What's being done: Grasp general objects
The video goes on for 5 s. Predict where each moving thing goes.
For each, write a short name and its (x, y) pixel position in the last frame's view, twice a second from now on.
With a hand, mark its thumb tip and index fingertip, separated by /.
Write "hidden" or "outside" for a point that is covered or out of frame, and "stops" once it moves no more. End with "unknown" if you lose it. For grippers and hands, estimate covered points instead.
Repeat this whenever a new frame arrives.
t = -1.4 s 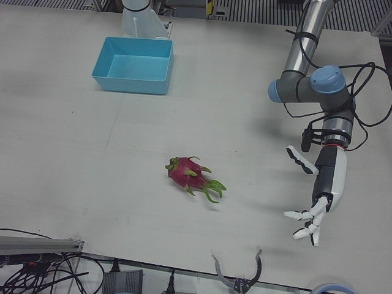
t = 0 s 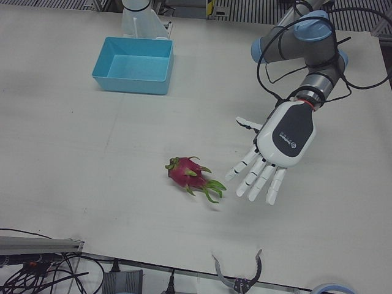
pink dragon fruit: (192, 176) (192, 176) (192, 176) (192, 176) (192, 176) (189, 174) (188, 172) (192, 173) (193, 173) (193, 173) (190, 167)
white five-fingered robot hand: (237, 119)/(227, 178) (217, 129)/(203, 179) (206, 137)/(190, 182) (201, 143)/(184, 186) (196, 149)/(179, 191) (189, 149)/(171, 189) (185, 148)/(166, 188) (184, 150)/(168, 191) (184, 152)/(170, 193) (184, 155)/(173, 191) (181, 151)/(170, 184)

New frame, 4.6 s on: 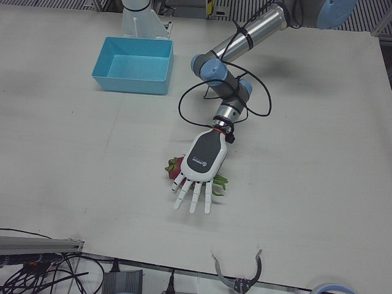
pink dragon fruit: (193, 173) (189, 165) (185, 158) (167, 131) (144, 91) (129, 49) (114, 33) (104, 22) (98, 14) (114, 30) (131, 45)
white five-fingered robot hand: (184, 156)/(173, 190) (180, 149)/(170, 182) (175, 142)/(166, 174) (159, 113)/(145, 144) (139, 70)/(119, 99) (128, 27)/(101, 55) (114, 12)/(87, 36) (105, 4)/(81, 27) (100, 1)/(79, 25) (101, 20)/(79, 55) (101, 40)/(80, 85)

